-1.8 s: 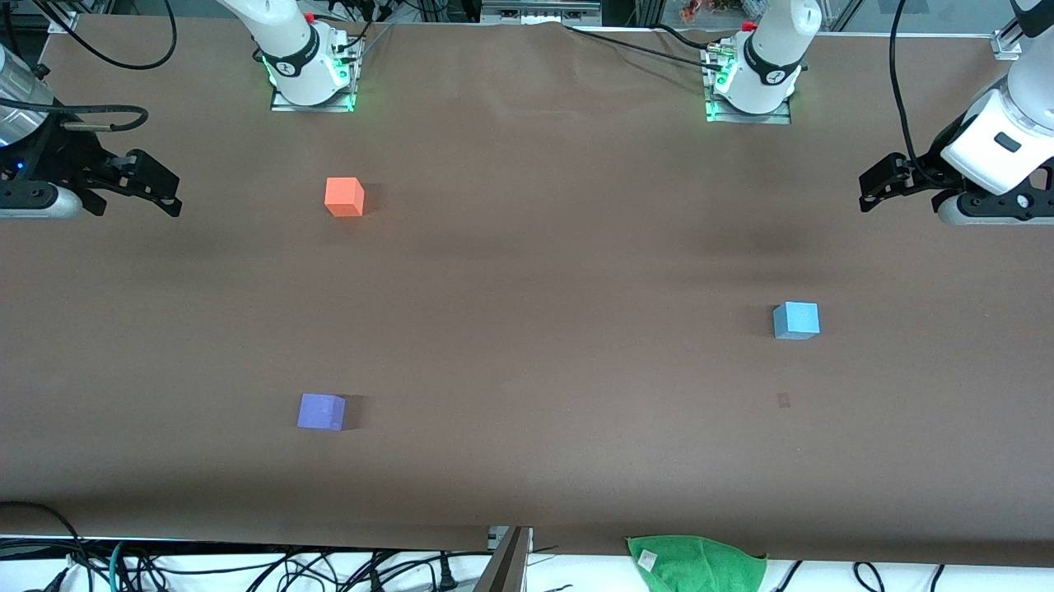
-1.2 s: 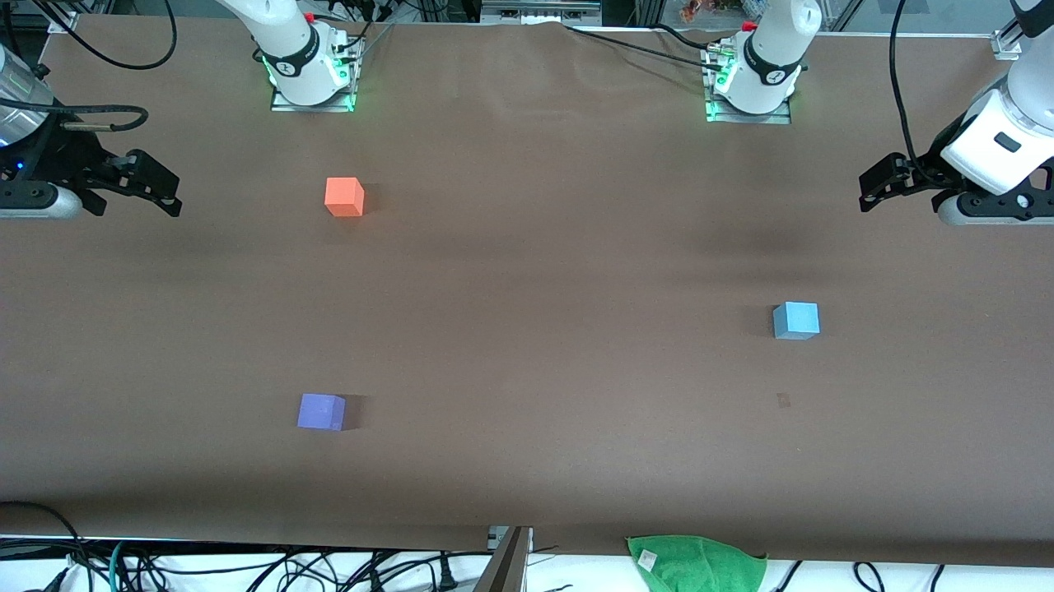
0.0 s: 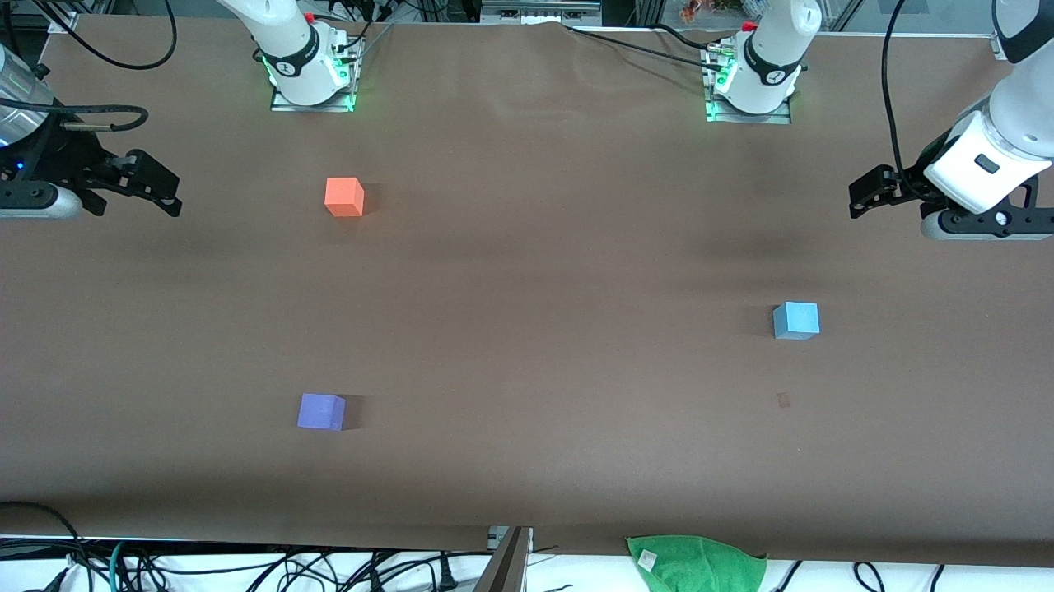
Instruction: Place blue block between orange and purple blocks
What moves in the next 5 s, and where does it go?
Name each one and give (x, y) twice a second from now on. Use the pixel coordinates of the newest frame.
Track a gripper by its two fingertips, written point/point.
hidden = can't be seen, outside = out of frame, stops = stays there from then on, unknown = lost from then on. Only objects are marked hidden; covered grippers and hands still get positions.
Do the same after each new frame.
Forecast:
light blue block: (797, 321) (797, 321) (797, 321) (797, 321) (797, 321) (797, 321) (797, 321) (797, 321) (797, 321) (784, 318) (752, 313)
robot's left gripper: (855, 211)/(919, 211) (853, 213)/(917, 213) (853, 214)/(918, 214) (854, 214)/(919, 214) (856, 215)/(920, 214) (835, 268)/(892, 266) (809, 316)/(860, 317) (788, 325)/(834, 326) (776, 324)/(819, 327) (779, 326)/(807, 328) (782, 330)/(813, 334)

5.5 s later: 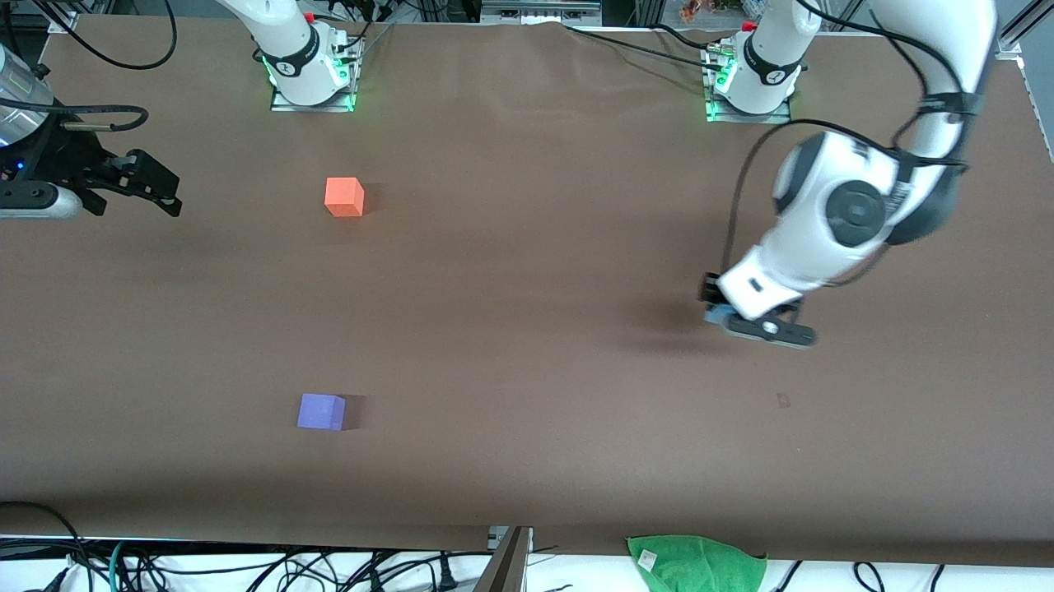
light blue block: (723, 307) hidden hidden hidden (542, 286) stops
robot's left gripper: (707, 304)/(740, 310) (572, 276)/(602, 279) (533, 288)/(560, 289) (525, 291)/(559, 291) (528, 283)/(574, 281) (625, 256)/(683, 251) (770, 230)/(837, 229) (865, 199)/(935, 207) (872, 212)/(938, 216) (867, 203)/(932, 204) (866, 203)/(931, 204)
robot's right gripper: (107, 209)/(175, 210) (106, 209)/(175, 210) (106, 209)/(175, 210) (102, 209)/(170, 211) (139, 227)/(203, 227) (212, 253)/(270, 250) (352, 270)/(403, 271) (473, 276)/(519, 279) (512, 277)/(554, 280) (524, 283)/(565, 284) (527, 289)/(556, 289)

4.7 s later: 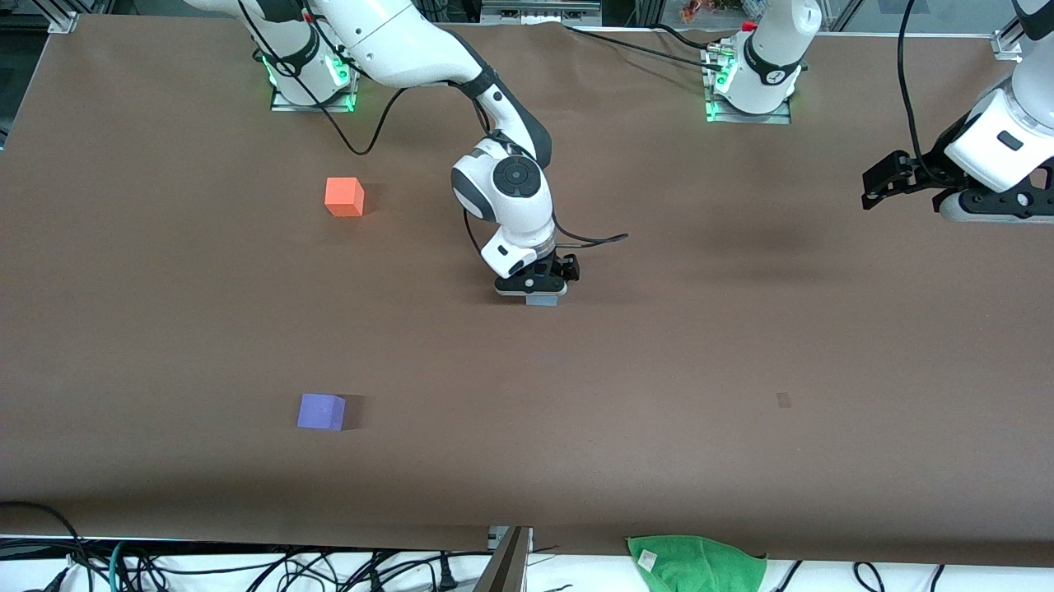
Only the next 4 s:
light blue block: (542, 286) (528, 289) (418, 314) (340, 317) (334, 304) stops
robot's right gripper: (521, 286)/(563, 286) (525, 292)/(552, 292) (418, 329)/(448, 329) (312, 315)/(340, 311) (323, 304)/(349, 302) (322, 303)/(350, 304) (302, 304)/(345, 306) (212, 253)/(264, 252) (154, 205)/(213, 203)

